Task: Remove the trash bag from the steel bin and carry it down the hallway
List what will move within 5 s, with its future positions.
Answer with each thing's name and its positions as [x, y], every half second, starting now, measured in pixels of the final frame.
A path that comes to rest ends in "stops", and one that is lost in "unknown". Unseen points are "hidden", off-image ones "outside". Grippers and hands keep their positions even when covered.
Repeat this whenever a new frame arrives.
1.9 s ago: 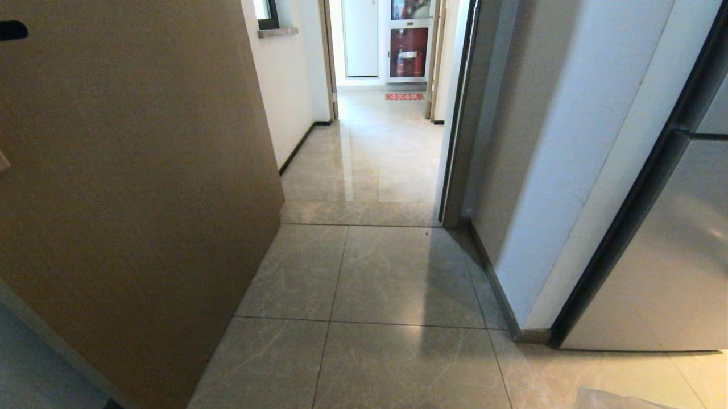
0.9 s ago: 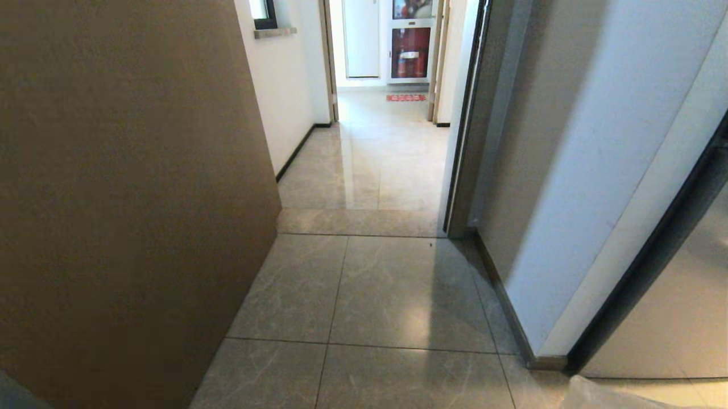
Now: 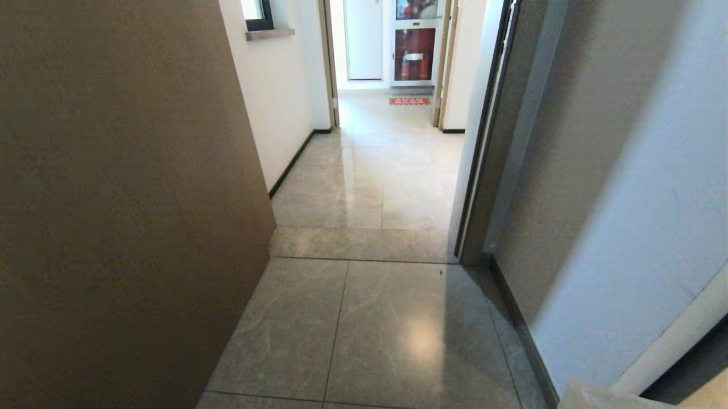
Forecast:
translucent plastic trash bag: [612, 398] [607, 400] [604, 402] [607, 399] [606, 398] [606, 394] [613, 398] [630, 395] [616, 395] stops

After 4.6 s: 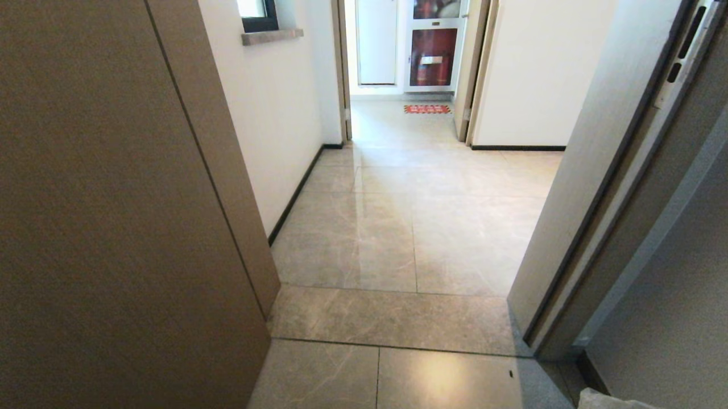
translucent plastic trash bag: [614, 401] [615, 398] [616, 394] [619, 394] [623, 394] [595, 401] [634, 393] [574, 404] [623, 394] hidden hidden

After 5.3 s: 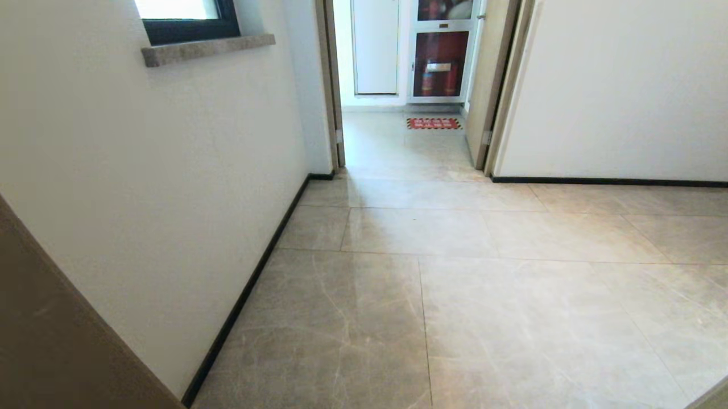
translucent plastic trash bag: hidden hidden hidden [601, 402] [609, 399] [608, 399] [605, 399] [601, 400] [613, 397] [618, 398] [623, 397]

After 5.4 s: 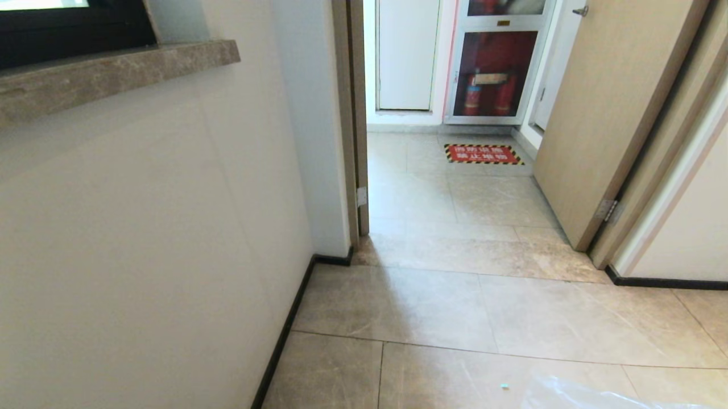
translucent plastic trash bag: [591, 395] [630, 399] [603, 398] [596, 403] [603, 401] [625, 400] [646, 401] [604, 400] [592, 399] [622, 397] [620, 394]

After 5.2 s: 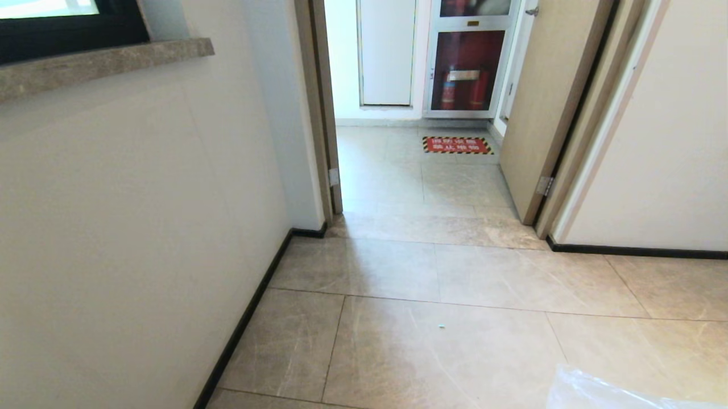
translucent plastic trash bag: [619, 392] [605, 401] [610, 395] [606, 399] stops

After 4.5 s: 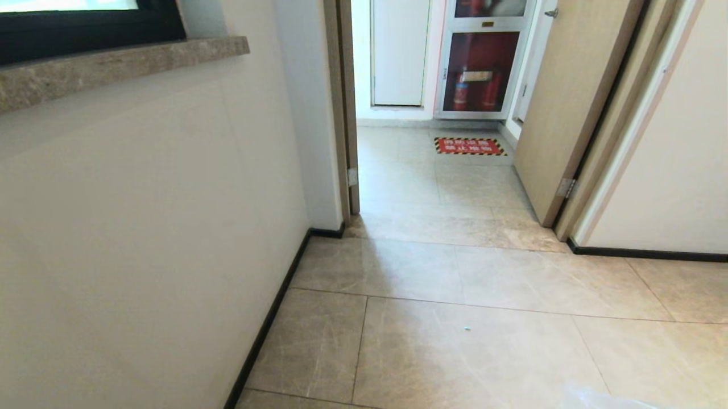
translucent plastic trash bag: [605, 400] [600, 399] [630, 398] [602, 399] [619, 399] [624, 397] [601, 400] [607, 398] [605, 398] [616, 398] [607, 396]

